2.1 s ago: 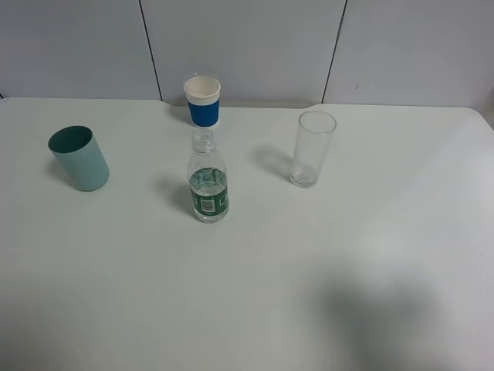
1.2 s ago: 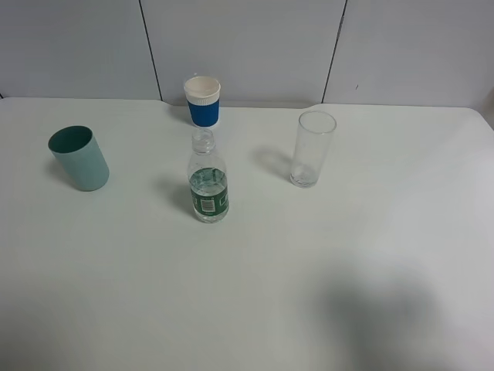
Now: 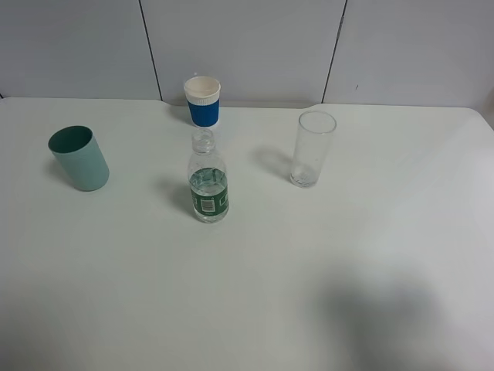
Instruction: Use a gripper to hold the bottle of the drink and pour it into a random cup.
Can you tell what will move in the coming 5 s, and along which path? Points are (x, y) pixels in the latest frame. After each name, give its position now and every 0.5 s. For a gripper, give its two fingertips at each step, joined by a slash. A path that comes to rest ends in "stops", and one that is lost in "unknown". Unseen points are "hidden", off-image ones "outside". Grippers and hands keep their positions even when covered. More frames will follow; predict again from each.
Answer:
black robot gripper: outside outside outside outside outside (53, 226)/(7, 184) (130, 221)/(93, 182) (155, 220)/(119, 183) (180, 220)/(145, 185) (210, 208)/(180, 175) (225, 209)/(196, 176)

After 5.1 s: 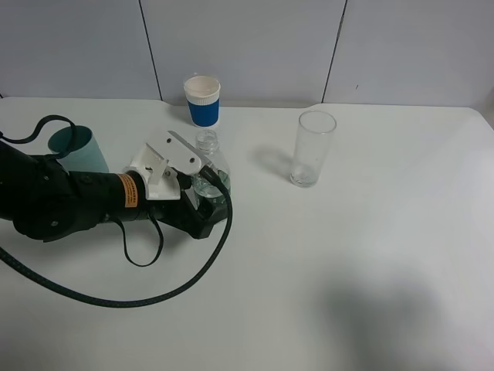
clear plastic bottle with green label: (211, 182) (211, 182) (213, 183) (217, 185) (221, 187) (226, 187) (228, 188) (231, 189) (225, 179) (205, 152) (166, 125)
black robot gripper: (228, 210)/(198, 177) (235, 203)/(204, 173) (246, 196)/(213, 169) (255, 189)/(223, 163) (258, 187)/(229, 161) (255, 202)/(226, 176) (255, 209)/(228, 183) (256, 208)/(229, 184) (248, 198)/(223, 175) (227, 175)/(202, 153) (192, 147)/(166, 125)

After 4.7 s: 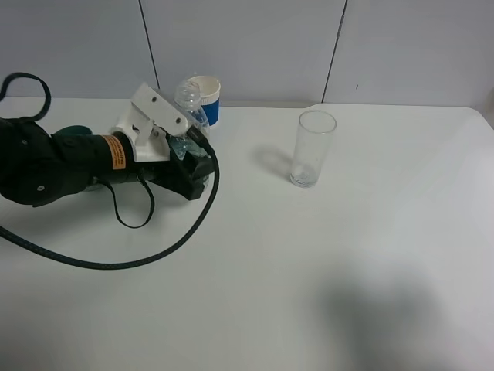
clear plastic bottle with green label: (194, 137) (144, 115) (94, 93) hidden hidden hidden hidden hidden (2, 104) (2, 102) (2, 112)
black robot gripper: (216, 163)/(191, 141) (174, 134)/(146, 111) (131, 105)/(102, 81) outside outside outside (9, 125)/(0, 99) (12, 131)/(0, 105) (14, 133)/(0, 112) (13, 129)/(0, 113) (7, 140)/(0, 123)

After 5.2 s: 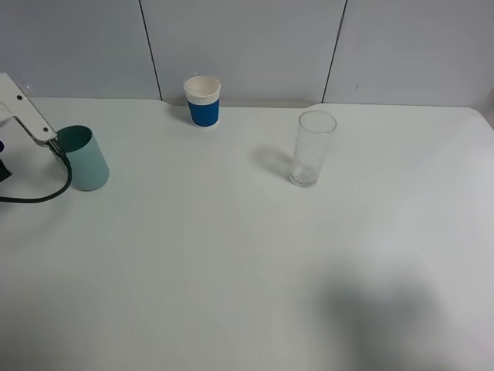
black robot gripper: (5, 146)/(0, 128) (3, 153)/(0, 132) (5, 153)/(0, 130) (16, 145)/(2, 117) (19, 144)/(3, 114) stops

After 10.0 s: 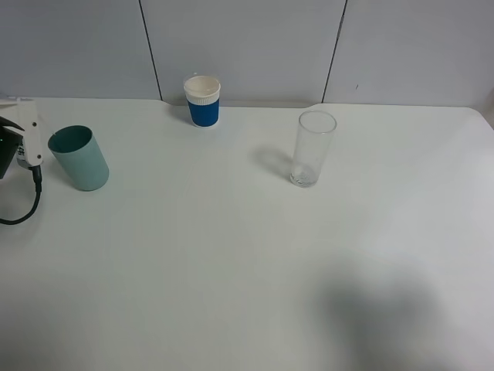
clear plastic bottle with green label: (1, 111) (1, 112) (1, 114) (1, 114) (1, 115) (7, 110) (22, 94) (54, 74) (100, 71) (103, 107) (132, 147)
black robot gripper: (24, 131)/(7, 101) (24, 131)/(7, 102) (24, 131)/(8, 103) (24, 131)/(8, 103) (24, 130)/(7, 103) (28, 128)/(10, 100) (39, 123)/(17, 93) (94, 100)/(60, 74) (143, 93)/(102, 69) (146, 129)/(104, 103) (168, 162)/(130, 140)

